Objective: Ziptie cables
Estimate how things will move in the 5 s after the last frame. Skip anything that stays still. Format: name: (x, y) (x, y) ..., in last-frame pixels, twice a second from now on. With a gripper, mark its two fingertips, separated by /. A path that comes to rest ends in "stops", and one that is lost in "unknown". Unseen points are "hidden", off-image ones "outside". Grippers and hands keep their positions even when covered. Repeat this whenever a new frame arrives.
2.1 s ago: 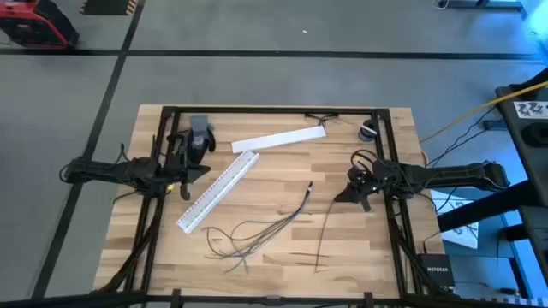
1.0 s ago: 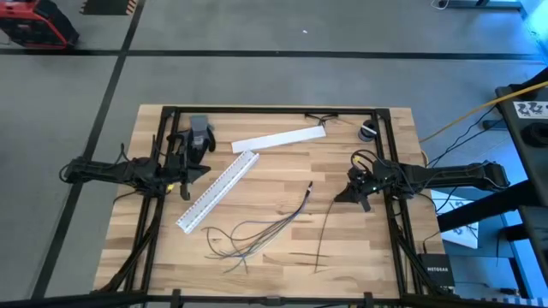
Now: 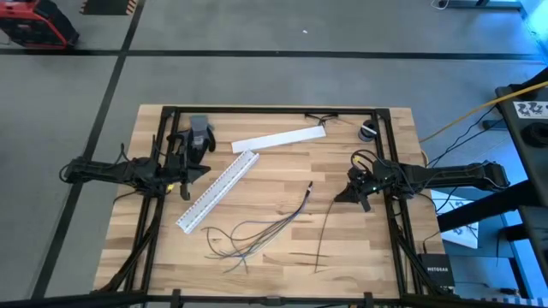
black zip tie: (322, 235) (322, 235) (322, 235) (322, 235) (322, 235) (322, 235) (322, 235) (322, 235) (319, 234) (301, 226) (280, 217)
robot's left gripper: (212, 170)/(212, 170) (212, 170)/(212, 170) (212, 170)/(212, 170) (212, 170)/(212, 170) (211, 167)/(211, 167) (220, 165)/(220, 165) (254, 183)/(254, 183) (272, 194)/(272, 194) (273, 194)/(273, 194) (271, 196)/(271, 196) (274, 206)/(274, 206)
robot's right gripper: (335, 201)/(334, 201) (335, 201)/(334, 201) (335, 201)/(334, 201) (335, 201)/(334, 201) (333, 197)/(333, 197) (331, 188)/(331, 187) (337, 189)/(337, 189) (336, 201)/(336, 201) (331, 208)/(331, 202) (327, 209)/(327, 208) (307, 212)/(307, 212)

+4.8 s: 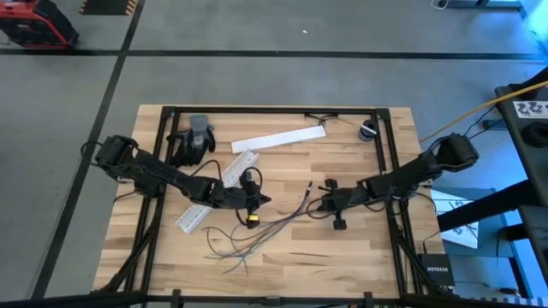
black zip tie: (286, 217) (271, 216) (272, 215) (272, 215) (272, 215) (274, 218) (276, 221) (277, 222) (277, 219) (277, 218) (274, 214)
robot's left gripper: (271, 201)/(271, 201) (276, 207)/(276, 207) (292, 203)/(292, 212) (299, 208)/(300, 216) (302, 208)/(303, 215) (300, 211)/(300, 211) (302, 209)/(302, 209) (303, 200)/(303, 200) (302, 194)/(302, 194) stops
robot's right gripper: (316, 210)/(316, 210) (298, 215)/(298, 213) (320, 216)/(320, 208) (320, 213)/(321, 206) (319, 212)/(320, 205) (319, 211)/(320, 203) (318, 211)/(318, 204) (316, 209)/(317, 201) (305, 205)/(306, 193) (306, 200)/(306, 190) (307, 196)/(307, 195)

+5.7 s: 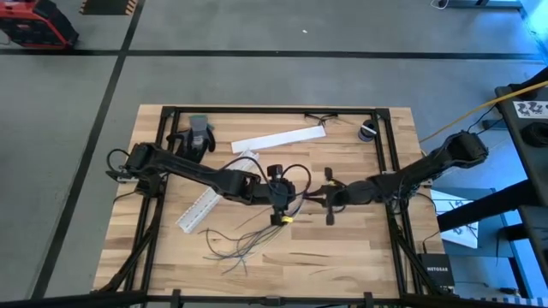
black zip tie: (270, 208) (268, 203) (267, 198) (267, 198) (269, 190) (274, 187) (281, 181) (282, 181) (280, 187) (282, 195) (286, 199)
robot's left gripper: (293, 190)/(293, 198) (288, 188)/(290, 198) (290, 187)/(291, 196) (293, 192)/(293, 192) (289, 183)/(289, 183) (294, 170)/(294, 170) (302, 158)/(302, 158) (302, 161)/(302, 161) (301, 163)/(301, 163) (296, 169)/(296, 169) (295, 180)/(295, 180)
robot's right gripper: (302, 196)/(302, 196) (300, 188)/(300, 187) (297, 190)/(297, 190) (297, 192)/(297, 190) (318, 180)/(319, 170) (309, 195)/(308, 185) (281, 195)/(279, 189) (267, 196)/(264, 191) (264, 199)/(264, 198) (274, 217)/(274, 217) (293, 228)/(293, 228)

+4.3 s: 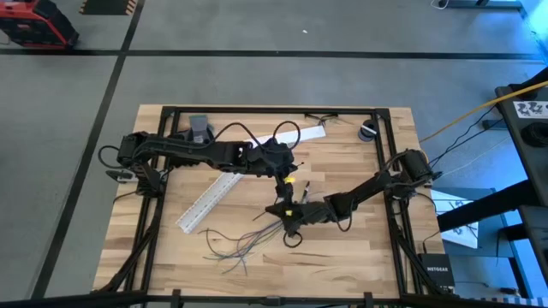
black zip tie: (281, 193) (285, 197) (289, 201) (292, 201) (294, 194) (296, 191) stops
robot's left gripper: (296, 166)/(296, 166) (294, 175)/(294, 175) (295, 181)/(295, 181) (289, 170)/(289, 170) (282, 169)/(282, 169) (284, 167)/(284, 167) (288, 168)/(288, 168) (294, 169)/(294, 169) stops
robot's right gripper: (266, 211)/(266, 211) (287, 225)/(287, 225) (298, 231)/(298, 231) (286, 211)/(286, 211) (289, 199)/(289, 199) (297, 191)/(297, 191) (298, 190)/(298, 190) (299, 193)/(299, 193) stops

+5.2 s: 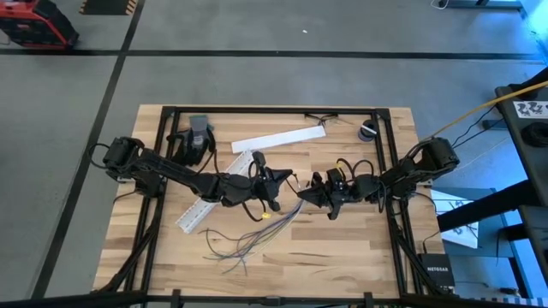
black zip tie: (297, 191) (296, 190) (295, 190) (295, 187) (292, 188) (289, 190) (288, 195) stops
robot's left gripper: (292, 171)/(292, 171) (292, 173)/(292, 173) (290, 170)/(290, 170) (288, 164)/(288, 164) (286, 167)/(286, 167) (291, 180)/(291, 180) stops
robot's right gripper: (298, 194)/(298, 194) (296, 194)/(296, 194) (295, 193)/(295, 193) (295, 193)/(295, 193) (293, 191)/(293, 191) (288, 190)/(288, 190) (287, 196)/(287, 195) (287, 202)/(286, 192) (291, 204)/(290, 191) (299, 194)/(298, 180) (296, 196)/(294, 188)

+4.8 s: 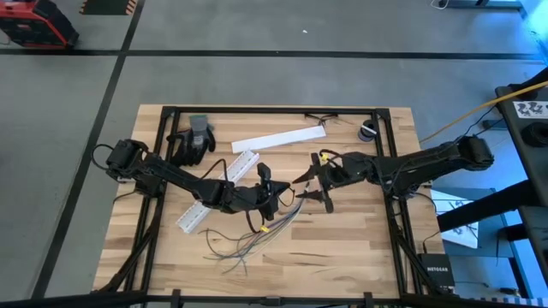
black zip tie: (287, 199) (286, 198) (285, 196) (283, 194) (283, 195) (282, 194) (282, 191) (282, 189) (281, 186) stops
robot's left gripper: (289, 184)/(289, 184) (289, 184)/(289, 184) (289, 184)/(289, 184) (291, 181)/(291, 181) (292, 184)/(292, 184) (292, 186)/(292, 186) (292, 184)/(292, 184) (291, 177)/(291, 177) (290, 168)/(290, 168) stops
robot's right gripper: (296, 196)/(293, 184) (291, 196)/(290, 191) (301, 180)/(301, 173) (301, 174)/(303, 164) (266, 184)/(266, 175) (273, 188)/(272, 179) (270, 184)/(267, 181) (272, 182)/(271, 179) (276, 182)/(278, 176) (276, 191)/(276, 183) (275, 200)/(272, 187)

